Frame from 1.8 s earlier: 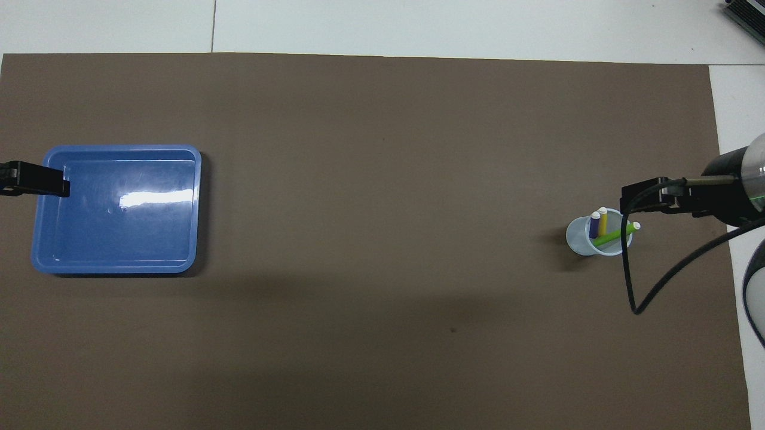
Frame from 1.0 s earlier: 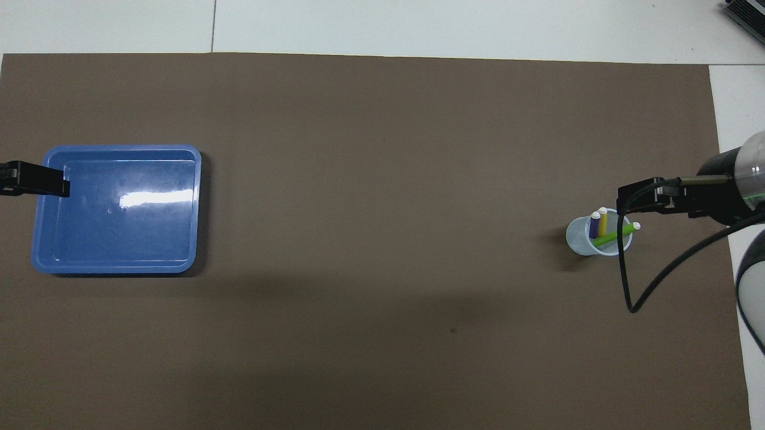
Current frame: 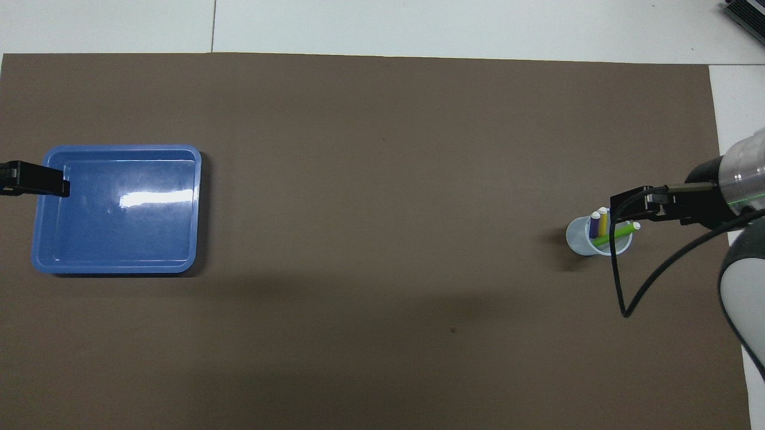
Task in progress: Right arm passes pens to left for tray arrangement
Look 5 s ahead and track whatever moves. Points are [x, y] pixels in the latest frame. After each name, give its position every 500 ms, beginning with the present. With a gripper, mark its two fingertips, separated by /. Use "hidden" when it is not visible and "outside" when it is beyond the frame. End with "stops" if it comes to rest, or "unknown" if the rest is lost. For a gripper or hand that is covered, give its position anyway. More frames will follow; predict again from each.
robot's left gripper: [60, 188]/outside [60, 188]/outside [60, 188]/outside [61, 188]/outside [57, 188]/outside [56, 188]/outside [95, 183]/[39, 197] [144, 185]/[100, 205] [198, 186]/[164, 214] [233, 181]/[205, 217] [236, 184]/[208, 220]
robot's right gripper: [682, 218]/[617, 216] [676, 216]/[617, 223] [673, 217]/[622, 235] [681, 215]/[641, 243] [663, 211]/[629, 241] [651, 214]/[627, 234] [650, 228]/[621, 241] [646, 224]/[616, 234] [641, 219]/[615, 228] [633, 225]/[617, 229] [630, 225]/[621, 228]

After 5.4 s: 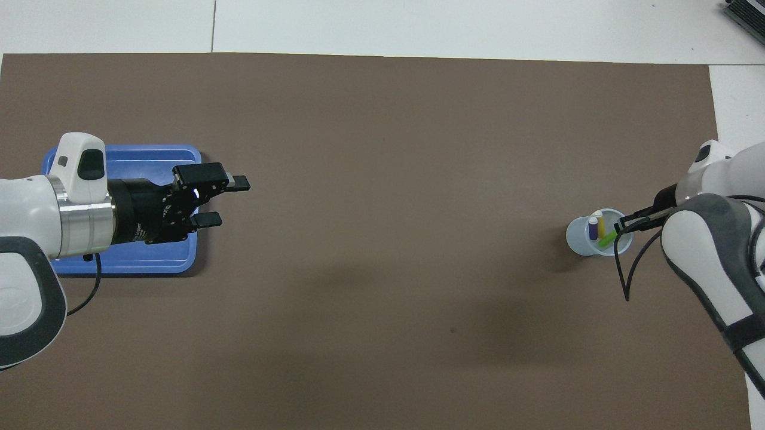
green pen: [613, 235] [620, 231] [618, 215] [511, 203] [447, 197] [404, 185] [389, 183] [380, 182] stops
robot's left gripper: [243, 181]/[219, 215] [260, 176]/[237, 211] [270, 178]/[247, 213] [278, 174]/[261, 212] [303, 172]/[292, 213] [340, 172]/[336, 218] [365, 190]/[369, 237] [359, 181]/[370, 229] [369, 168]/[379, 216] [375, 156]/[384, 201] [379, 153]/[386, 189]
robot's right gripper: [628, 228]/[620, 230] [644, 215]/[635, 218] [645, 200]/[635, 204] [542, 191]/[532, 190] [474, 192]/[466, 186] [432, 185]/[426, 176] [408, 186]/[402, 176] stops

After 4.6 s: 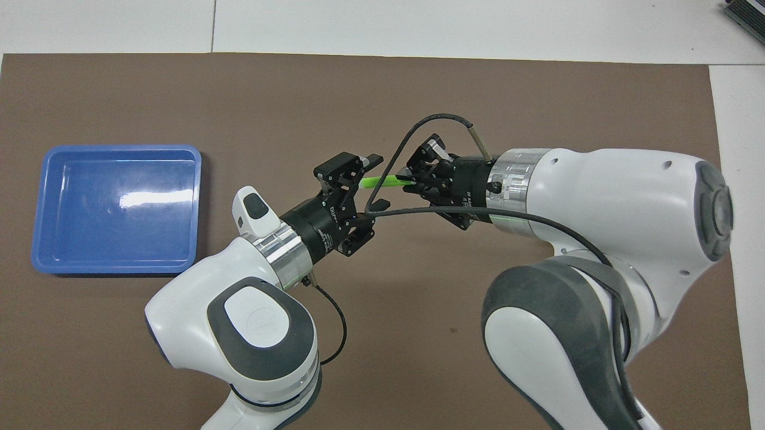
green pen: [380, 182] [380, 182] [380, 182] [384, 179] [385, 178] [385, 178] [384, 182] [369, 193] [345, 198] [316, 192] [308, 202]
robot's left gripper: [376, 155]/[384, 197] [380, 154]/[387, 188] [382, 157]/[387, 183] [383, 159]/[387, 180] [383, 163]/[386, 175] [382, 164]/[385, 174] [381, 165]/[382, 175] [371, 180]/[371, 188] [351, 189]/[349, 197] [319, 179]/[320, 187] [314, 180]/[313, 188]
robot's right gripper: [409, 185]/[403, 176] [409, 186]/[403, 176] [409, 186]/[403, 176] [409, 184]/[404, 174] [409, 183]/[404, 174] [417, 194]/[403, 171] [493, 217]/[453, 185] [572, 220]/[522, 208] [630, 219]/[579, 224] [626, 224]/[583, 232] [605, 219]/[581, 223]

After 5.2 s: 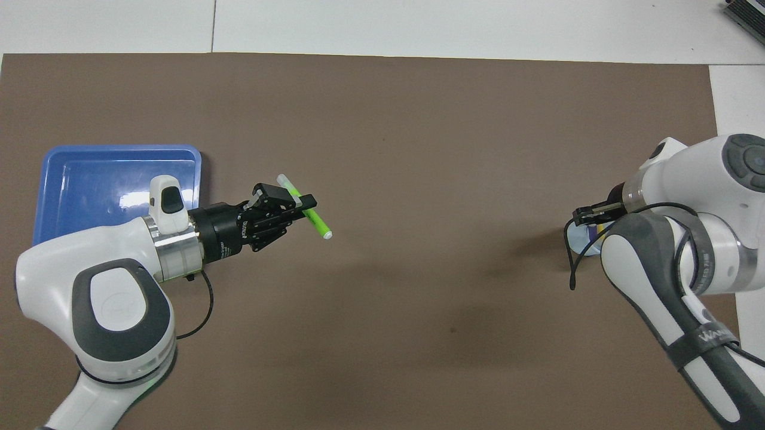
green pen: [305, 207] [302, 212] [299, 216] [296, 221] [293, 226] [288, 231] [250, 230] [209, 222] [206, 223] [198, 226] [179, 228]
yellow pen: [600, 227] [600, 227] [600, 227] [600, 227] [601, 226] [601, 226] [607, 229] [621, 227] [619, 220] [580, 210] [524, 200]
purple pen: [593, 229] [593, 231] [594, 232] [594, 234] [594, 235] [594, 237] [598, 241] stops
robot's left gripper: [311, 198]/[309, 205] [308, 203]/[306, 209] [308, 203]/[306, 209] [304, 215]/[300, 221] [304, 215]/[300, 221] [299, 225]/[294, 230] [217, 216]/[211, 222] [218, 217]/[212, 223] [215, 218]/[209, 224] [208, 221]/[202, 227] [188, 225]/[180, 230]
robot's right gripper: [603, 218]/[579, 222] [607, 221]/[584, 225] [609, 228]/[590, 231] [614, 218]/[590, 221] [611, 215]/[588, 218] [609, 217]/[599, 219] [614, 221]/[606, 223] [641, 213]/[632, 216] [643, 199]/[633, 204] [605, 197]/[595, 199] [554, 184]/[545, 182]

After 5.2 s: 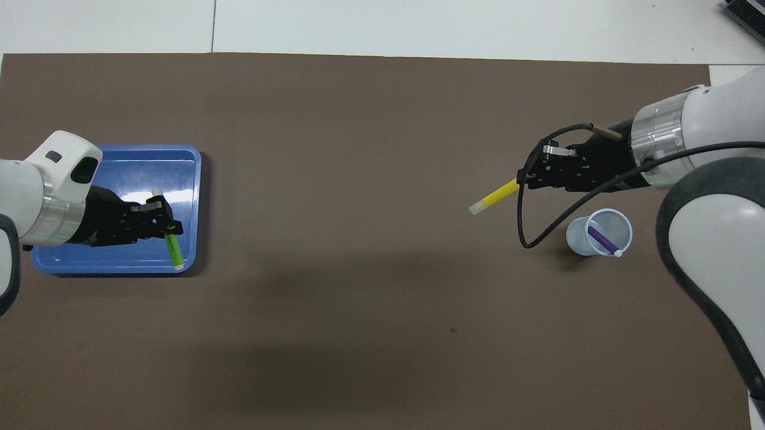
green pen: [169, 229] [131, 231] [115, 233] [126, 231] [140, 223] [153, 216] [161, 214] stops
yellow pen: [497, 196] [437, 194] [401, 190] [390, 189] [390, 189] [390, 189] [390, 188] [393, 186] stops
robot's left gripper: [177, 227]/[169, 231] [131, 229]/[121, 230] [119, 234]/[109, 235] [133, 231]/[124, 232] [146, 222]/[137, 223] [162, 214]/[154, 215] [168, 211]/[158, 212] [176, 209]/[146, 212] [166, 193]/[135, 200] [189, 173]/[161, 190] [228, 157]/[208, 186]
robot's right gripper: [528, 183]/[519, 179] [457, 196]/[450, 189] [439, 183]/[433, 175] [424, 188]/[418, 180] [424, 188]/[418, 180] [424, 188]/[418, 180] [424, 188]/[418, 180] [427, 186]/[422, 177] stops

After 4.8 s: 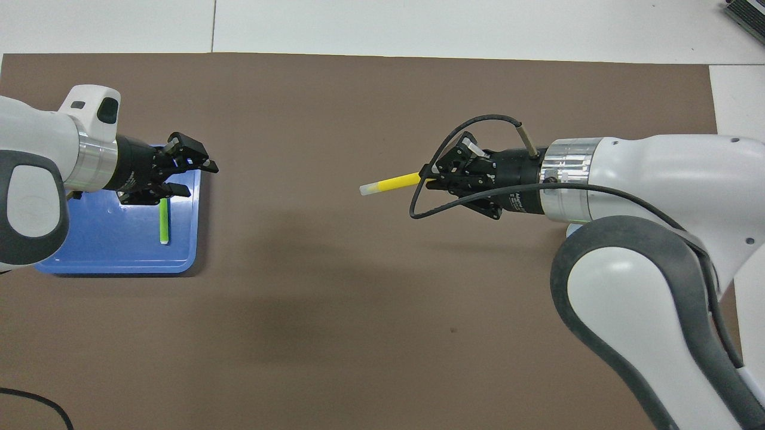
yellow pen: [396, 183] [396, 180] [396, 180] [390, 175] [394, 155] [375, 155] stops
robot's left gripper: [215, 165]/[190, 189] [235, 134]/[224, 171] [268, 114]/[269, 157] [301, 117]/[311, 161] [341, 131]/[355, 172] [360, 136]/[376, 177] [361, 135]/[379, 176] [358, 133]/[376, 173] [367, 137]/[384, 176] [375, 149]/[380, 160] [375, 149]/[380, 160]
robot's right gripper: [429, 183]/[424, 174] [431, 180]/[425, 172] [431, 180]/[425, 172] [424, 176]/[419, 168] [430, 155]/[425, 147] [405, 162]/[400, 153] stops

